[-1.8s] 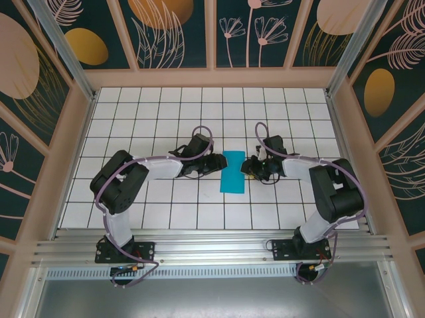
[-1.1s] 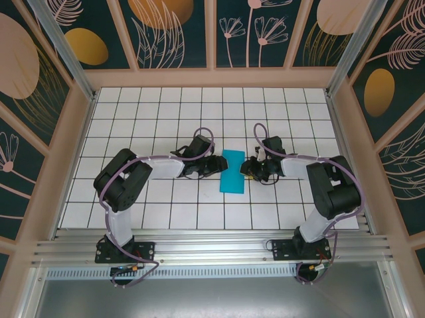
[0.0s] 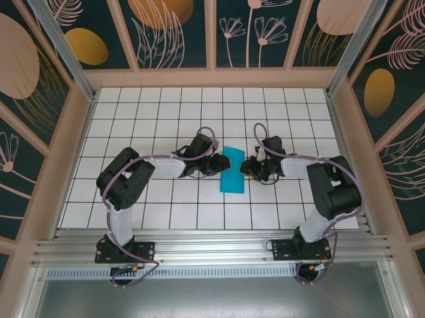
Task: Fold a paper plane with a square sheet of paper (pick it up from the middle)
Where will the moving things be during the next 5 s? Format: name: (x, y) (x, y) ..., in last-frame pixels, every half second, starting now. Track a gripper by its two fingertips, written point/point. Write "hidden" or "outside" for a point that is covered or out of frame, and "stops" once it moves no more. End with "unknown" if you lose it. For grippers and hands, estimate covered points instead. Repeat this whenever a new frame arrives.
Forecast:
blue folded paper: (233, 170) (234, 168) (227, 168) (225, 168) stops
robot's left gripper: (225, 168)/(230, 166) (227, 163)/(227, 163) (220, 163)/(220, 163) (219, 163)/(220, 162) (219, 163)/(220, 163) (219, 163)/(220, 163) (210, 160)/(217, 157) (200, 162)/(203, 160) (210, 172)/(211, 171) (212, 177)/(212, 177) (212, 177)/(212, 177)
robot's right gripper: (241, 171)/(245, 174) (244, 164)/(251, 168) (237, 167)/(246, 170) (214, 188)/(226, 182) (214, 186)/(224, 179) (218, 183)/(222, 180) (221, 177)/(221, 177) (221, 174)/(221, 174) (223, 175)/(223, 175) (224, 175)/(225, 175) (229, 173)/(229, 173)

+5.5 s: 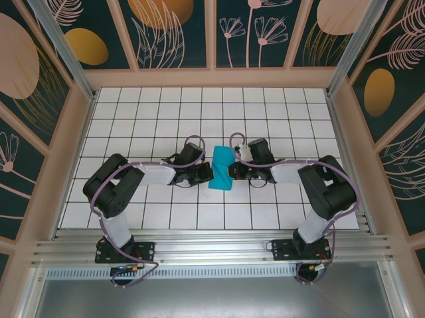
robot's left gripper: (212, 177)/(212, 177) (212, 177)/(212, 177) (212, 177)/(213, 176) (212, 176)/(213, 176) (212, 176)/(213, 176) (210, 174)/(213, 173) (219, 153)/(222, 151) (222, 156)/(223, 155) (220, 162)/(222, 160) stops
robot's right gripper: (228, 171)/(229, 171) (229, 172)/(229, 172) (229, 171)/(229, 171) (229, 172)/(230, 172) (229, 172)/(230, 172) (229, 172)/(230, 171) (229, 171)/(230, 171) (229, 171)/(230, 171) (229, 171)/(229, 171) (228, 171)/(229, 170) (227, 161)/(233, 161)

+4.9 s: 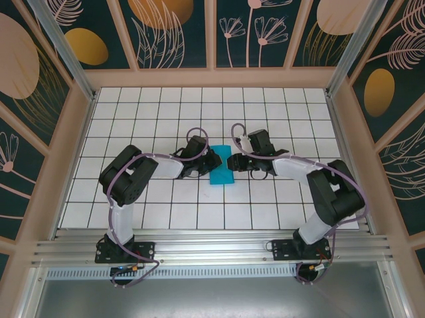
robot's right gripper: (228, 164)/(234, 163) (223, 169)/(223, 169) (220, 173)/(221, 174) (223, 178)/(224, 178) (224, 180)/(226, 181) (227, 181)/(229, 182) (229, 182)/(230, 183) (231, 184)/(232, 185) (233, 185)/(234, 185) (236, 184)/(237, 184) (228, 177)/(229, 178)

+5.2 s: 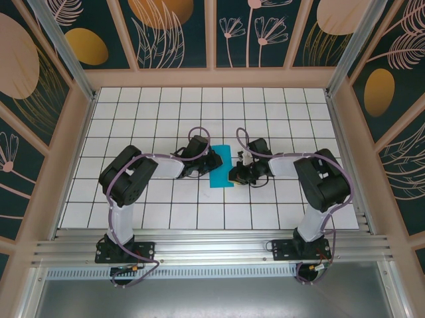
robot's left gripper: (219, 163)/(220, 162) (219, 161)/(222, 160) (224, 172)/(225, 171) (223, 174)/(224, 173) (221, 173)/(223, 172) (216, 168)/(218, 167) (213, 165)/(215, 164) (205, 159)/(208, 157) (224, 161)/(225, 160) (221, 171)/(222, 170) (220, 171)/(222, 170)

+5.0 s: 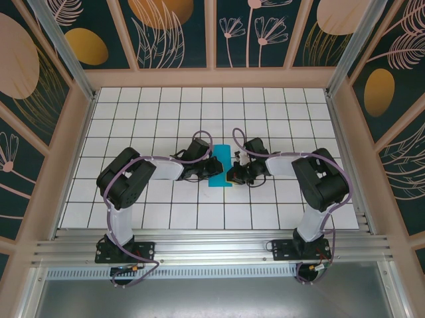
robot's left gripper: (220, 171)/(222, 170) (220, 171)/(222, 170) (220, 171)/(222, 170) (220, 169)/(222, 168) (219, 166)/(222, 165) (211, 165)/(214, 164) stops
robot's right gripper: (227, 181)/(227, 181) (229, 182)/(229, 182) (234, 184)/(236, 185) (232, 170)/(236, 172) (229, 169)/(233, 171) (227, 167)/(231, 169) (227, 166)/(231, 168) (225, 165)/(229, 167) (226, 163)/(231, 166) (226, 157)/(231, 160) (223, 163)/(227, 166)

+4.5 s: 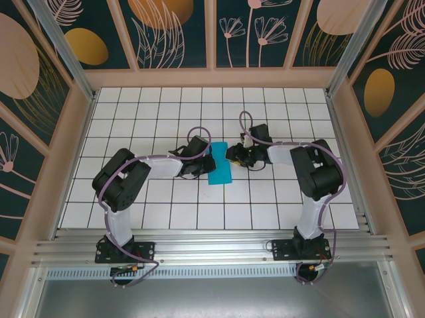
blue folded paper: (218, 163) (218, 163) (218, 163) (218, 163) (217, 162) (217, 162) (232, 157) (248, 163) (232, 170) stops
robot's left gripper: (211, 167)/(213, 166) (210, 167)/(212, 166) (210, 166)/(212, 166) (210, 166)/(212, 166) (210, 166)/(213, 166) (209, 163)/(213, 162) (184, 151)/(189, 149) (162, 156)/(168, 152) (159, 156)/(167, 152) (196, 160)/(201, 157) (201, 160)/(207, 157)
robot's right gripper: (225, 157)/(231, 160) (223, 163)/(227, 166) (223, 165)/(228, 169) (223, 165)/(229, 169) (223, 165)/(225, 167) (225, 168)/(226, 168) (237, 145)/(238, 145) (244, 169)/(245, 168) (201, 170)/(210, 170) (224, 174)/(225, 174) (217, 181)/(217, 181)

